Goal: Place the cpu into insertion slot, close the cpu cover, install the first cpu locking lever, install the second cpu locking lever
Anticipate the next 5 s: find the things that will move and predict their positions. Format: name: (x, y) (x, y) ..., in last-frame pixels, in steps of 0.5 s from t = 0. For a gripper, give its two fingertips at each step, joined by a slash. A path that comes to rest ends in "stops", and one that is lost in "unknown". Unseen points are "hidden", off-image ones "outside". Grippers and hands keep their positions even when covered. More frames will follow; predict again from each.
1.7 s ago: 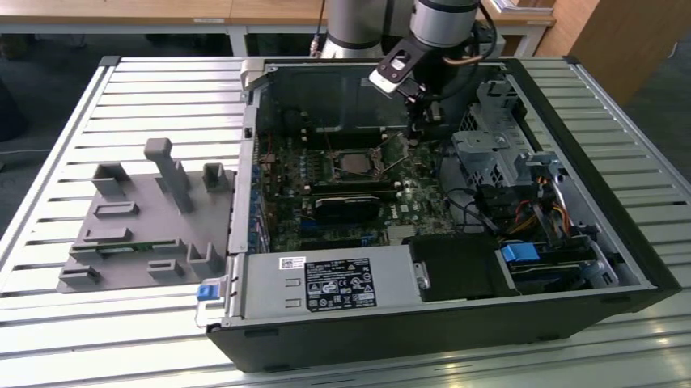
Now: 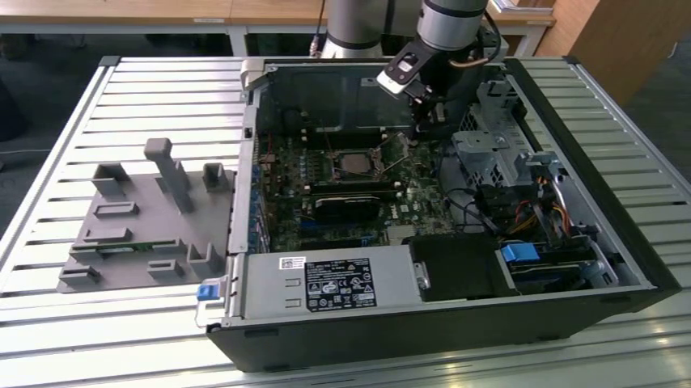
metal cpu socket cover: (392, 152) (392, 152) (392, 152) (391, 151) (390, 150) (388, 150) (384, 148) (380, 148) (372, 151) (357, 161) (355, 163)
gripper: (422, 151)/(422, 151) (422, 153)/(422, 152) (422, 154)/(422, 154) (419, 154)/(419, 154) (414, 155)/(414, 155) (409, 156)/(409, 156) (403, 157)/(403, 157) (396, 158)/(396, 158) (389, 160)/(389, 159) (383, 161)/(383, 160) (377, 162)/(377, 162)

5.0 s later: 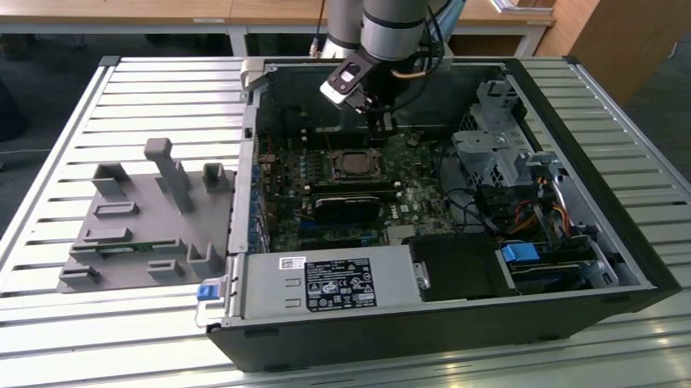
gripper: (377, 162)/(377, 162) (374, 163)/(374, 163) (371, 163)/(371, 163) (368, 164)/(368, 163) (365, 164)/(365, 164) (364, 165)/(363, 164) (363, 165)/(363, 165) (363, 164)/(363, 164) (363, 164)/(363, 164) (363, 162)/(363, 162) (363, 156)/(363, 156)

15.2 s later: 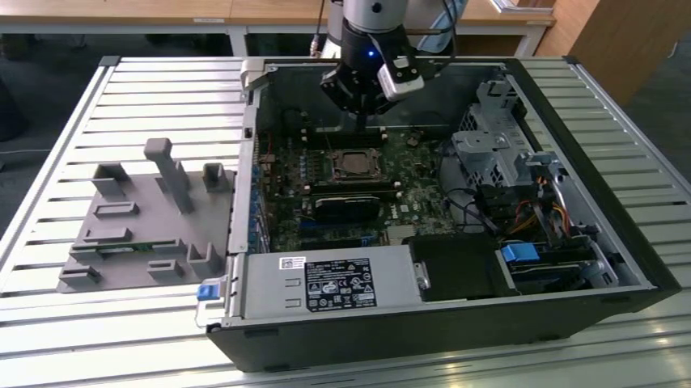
gripper: (363, 147)/(363, 147) (363, 147)/(363, 147) (363, 147)/(362, 147) (362, 148)/(362, 148) (353, 149)/(353, 149) (344, 150)/(343, 150) (343, 150)/(342, 150) (337, 151)/(337, 151) (330, 153)/(330, 153) (325, 154)/(325, 154) (322, 153)/(321, 153)

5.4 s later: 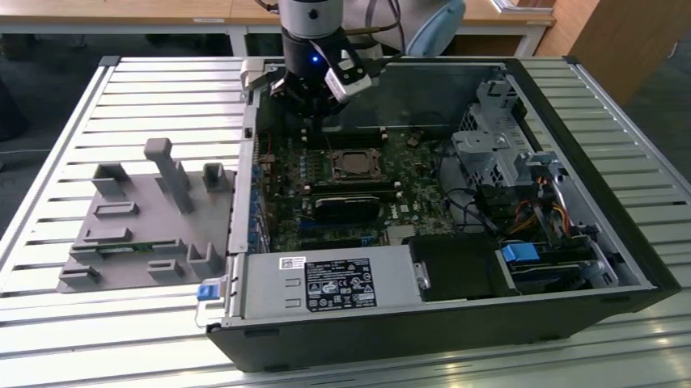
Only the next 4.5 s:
thin metal cpu locking lever: (328, 141) (328, 141) (328, 141) (329, 141) (330, 140) (335, 141) (339, 142) (343, 142) stops
gripper: (320, 153)/(320, 153) (318, 152)/(318, 152) (318, 150)/(317, 150) (318, 149)/(318, 149) (321, 149)/(321, 149) (326, 149)/(325, 149) (333, 148)/(332, 148) (341, 148)/(341, 148) (349, 147)/(348, 147) (348, 144)/(348, 144)

